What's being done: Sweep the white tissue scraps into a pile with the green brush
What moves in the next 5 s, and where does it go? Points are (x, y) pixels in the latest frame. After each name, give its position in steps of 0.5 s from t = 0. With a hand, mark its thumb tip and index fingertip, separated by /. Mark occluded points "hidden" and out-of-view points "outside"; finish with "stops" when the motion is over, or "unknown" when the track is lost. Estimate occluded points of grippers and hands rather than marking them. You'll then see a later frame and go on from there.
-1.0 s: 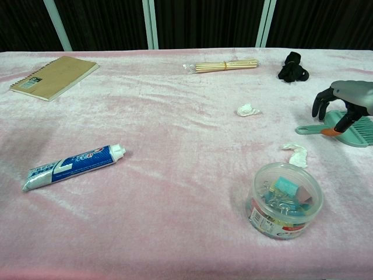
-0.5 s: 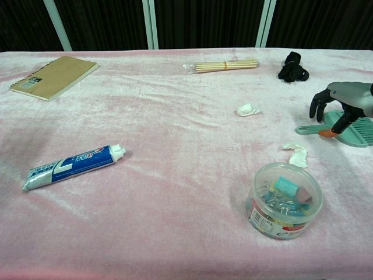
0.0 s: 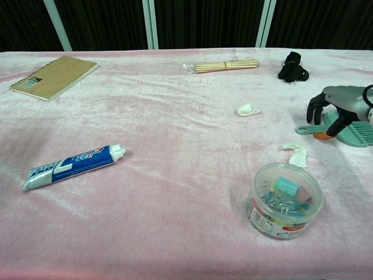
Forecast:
green hand brush: (346, 129) (346, 129) (346, 131) (351, 129) (334, 146) (306, 145) (270, 112) (253, 83) (273, 98) (259, 115) (237, 91)
larger white tissue scrap: (297, 155) (297, 155) (297, 155) (297, 155) (297, 155) (294, 154) (280, 146) (269, 137) (278, 138) (259, 138) (226, 135)
five-fingered robot hand: (315, 135)/(309, 121) (311, 134)/(309, 125) (311, 135)/(309, 125) (316, 130)/(314, 120) (298, 133)/(298, 124) (272, 122)/(275, 113) (246, 80)/(252, 73) (236, 46)/(242, 40) (249, 70)/(251, 63) (235, 90)/(236, 82) (222, 55)/(225, 46)

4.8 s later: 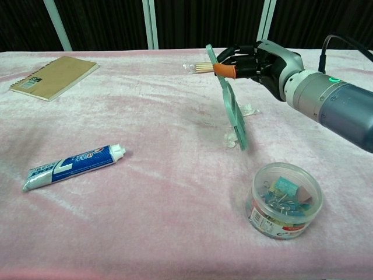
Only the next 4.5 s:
green hand brush: (231, 103) (245, 73) (268, 83) (252, 90) (210, 87) (245, 81) (295, 86) (319, 108) (317, 120) (316, 121)
larger white tissue scrap: (233, 137) (217, 132) stops
smaller white tissue scrap: (248, 110) (248, 110) (248, 110) (245, 111) (224, 112) (220, 114) stops
five-fingered robot hand: (214, 68)/(217, 60) (233, 35)/(237, 27) (255, 51)/(258, 42) (240, 56)/(244, 49) (199, 43)/(203, 37) (226, 48)/(227, 40) (265, 73)/(264, 64) (284, 111)/(281, 102) (284, 124)/(277, 112) (299, 107)/(288, 79)

